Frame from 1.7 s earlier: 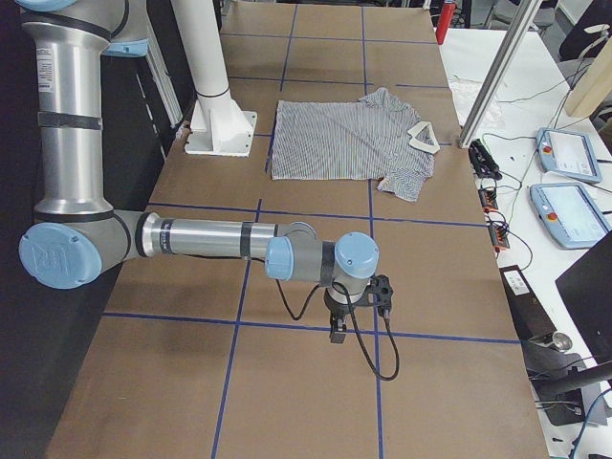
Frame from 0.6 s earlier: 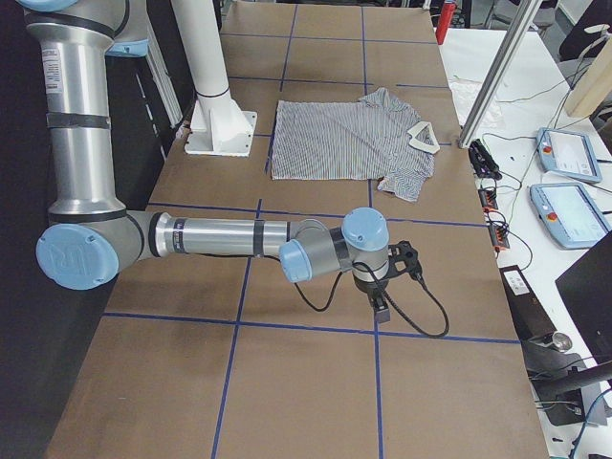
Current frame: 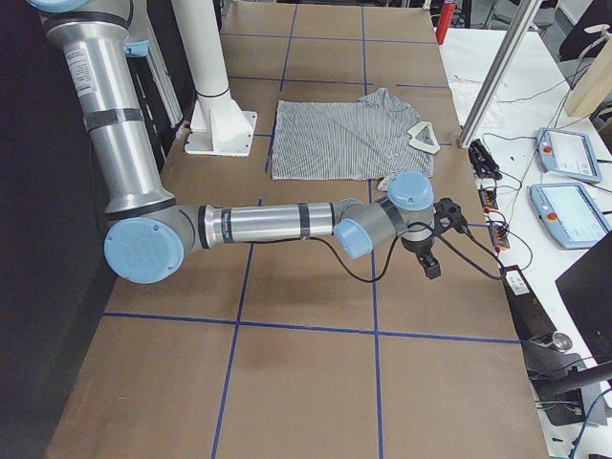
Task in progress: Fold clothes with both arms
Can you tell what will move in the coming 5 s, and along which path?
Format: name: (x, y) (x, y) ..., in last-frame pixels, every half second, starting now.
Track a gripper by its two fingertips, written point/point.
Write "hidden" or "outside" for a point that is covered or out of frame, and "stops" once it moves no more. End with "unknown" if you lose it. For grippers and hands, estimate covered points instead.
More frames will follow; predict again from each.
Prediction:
robot's right gripper: (413, 245)/(429, 272) (425, 182)/(433, 204) (419, 173)/(423, 191) (414, 186)/(416, 199) (413, 191)/(415, 203) (412, 193)/(414, 203) (412, 194)/(413, 203) (414, 196)/(414, 196) (409, 172)/(409, 173) (404, 153)/(404, 153) (404, 152)/(404, 152)

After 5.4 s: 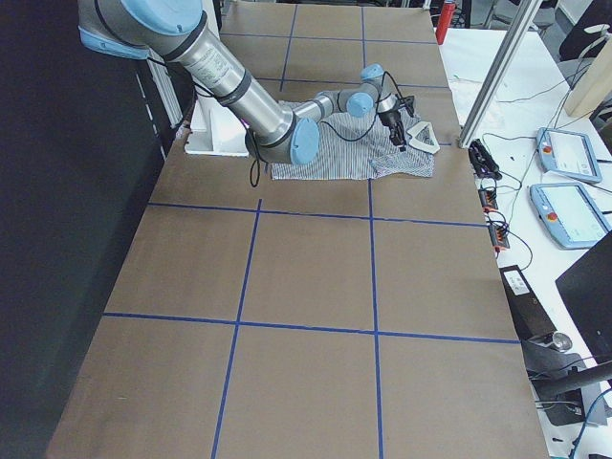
robot's left gripper: outside outside outside/(390, 4) (395, 34)/(390, 41) (391, 66)/(391, 72) (385, 81)/(385, 86) (381, 86)/(381, 92) (381, 89)/(381, 95) stops
robot's right gripper: (404, 144)/(404, 150) (414, 125)/(416, 138) (439, 132)/(445, 149) (439, 178)/(451, 199) (431, 192)/(444, 214) (430, 195)/(442, 218) stops

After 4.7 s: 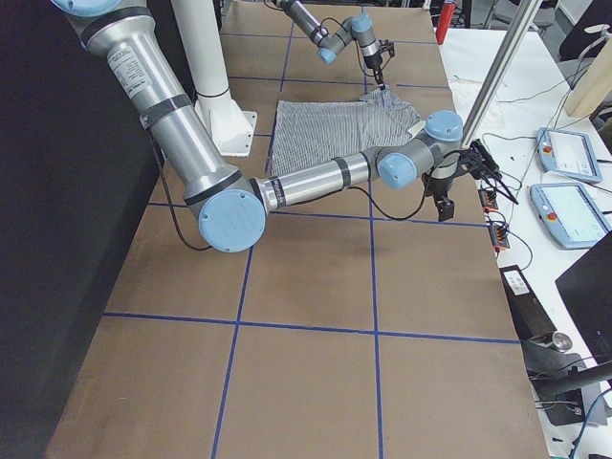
robot's left gripper: (383, 92)/(383, 92) (387, 92)/(388, 92) (391, 105)/(391, 105) (391, 107)/(393, 112) (384, 95)/(384, 106) (358, 78)/(355, 85) (325, 75)/(321, 82) (296, 92)/(296, 98) (283, 98)/(283, 104) (280, 100)/(280, 106) (280, 101)/(279, 107)
robot's right gripper: (429, 197)/(442, 220) (428, 199)/(440, 222) (428, 200)/(440, 223) (427, 200)/(439, 222) (417, 182)/(425, 205) (365, 155)/(368, 178) (307, 142)/(306, 163) (281, 141)/(278, 161) stops

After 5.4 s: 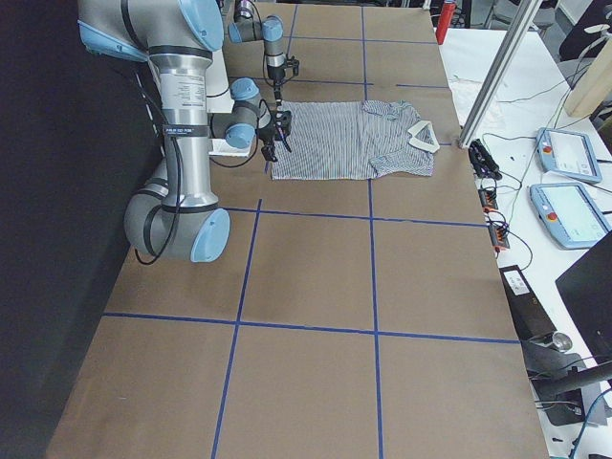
striped polo shirt: (352, 141) (352, 141) (352, 141) (352, 141) (352, 141) (352, 141) (352, 141) (350, 140) (340, 136) (330, 132) (340, 134)
robot's left gripper: (280, 102)/(280, 107) (280, 103)/(280, 107) (280, 105)/(280, 105) (280, 106)/(280, 106) (279, 107)/(279, 107) (279, 107)/(279, 107) (279, 107)/(279, 107) (279, 107)/(279, 107) (276, 97)/(276, 97) (266, 64)/(266, 64) (294, 61)/(294, 61)
robot's right gripper: (279, 142)/(276, 161) (279, 142)/(276, 161) (279, 144)/(276, 163) (281, 158)/(278, 170) (282, 165)/(279, 177) (281, 169)/(278, 180) (281, 171)/(279, 180) (280, 176)/(280, 177) (277, 161)/(277, 162) (263, 131)/(262, 131) (289, 127)/(289, 127)

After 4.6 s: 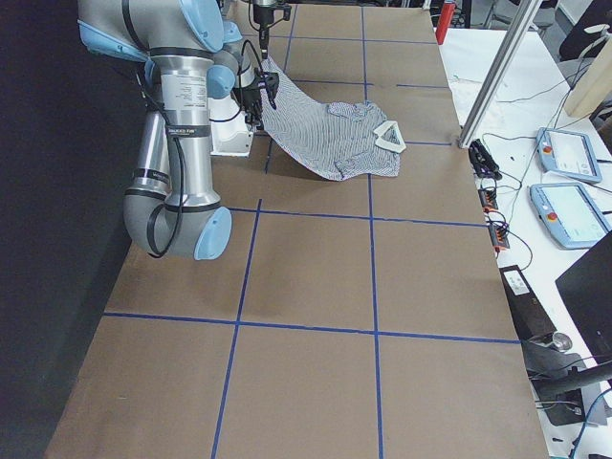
striped polo shirt: (329, 132) (342, 135) (352, 137) (354, 139) stops
robot's left gripper: (266, 62)/(266, 62) (301, 60)/(301, 61) (338, 64)/(338, 64) (364, 79)/(364, 79) (374, 91)/(374, 91) (374, 90)/(374, 95) (367, 76)/(365, 87) (342, 81)/(339, 90) (325, 98)/(325, 103) (319, 102)/(319, 107) (318, 105)/(318, 108)
robot's right gripper: (262, 130)/(262, 130) (296, 126)/(296, 126) (344, 129)/(344, 129) (380, 152)/(380, 152) (387, 169)/(387, 169) (386, 173)/(386, 175) (393, 163)/(396, 178) (401, 171)/(409, 190) stops

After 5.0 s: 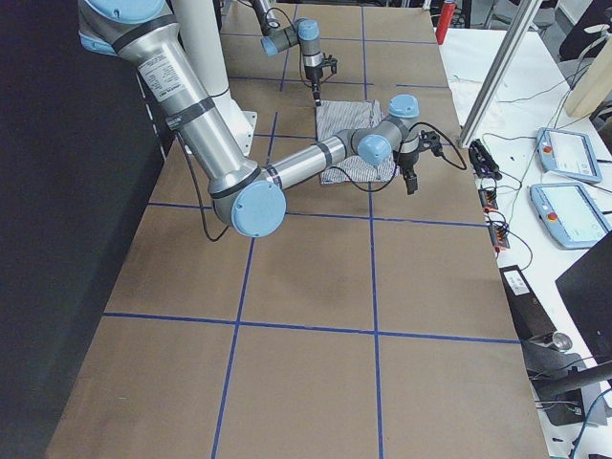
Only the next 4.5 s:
striped polo shirt: (358, 142) (359, 135) (360, 129) (362, 123) (371, 117) (380, 111) (386, 107) stops
robot's left gripper: (318, 105)/(318, 108) (319, 105)/(319, 105) (334, 95)/(334, 96) (373, 79)/(373, 79) (415, 74)/(415, 74) (416, 68)/(415, 73) (416, 56)/(412, 69) stops
robot's right gripper: (403, 175)/(410, 193) (403, 175)/(410, 194) (403, 171)/(411, 190) (405, 171)/(412, 189) (405, 171)/(413, 189) (403, 165)/(411, 183) (403, 133)/(405, 150) (398, 121)/(396, 135) (391, 121)/(388, 133) (388, 123)/(385, 134)

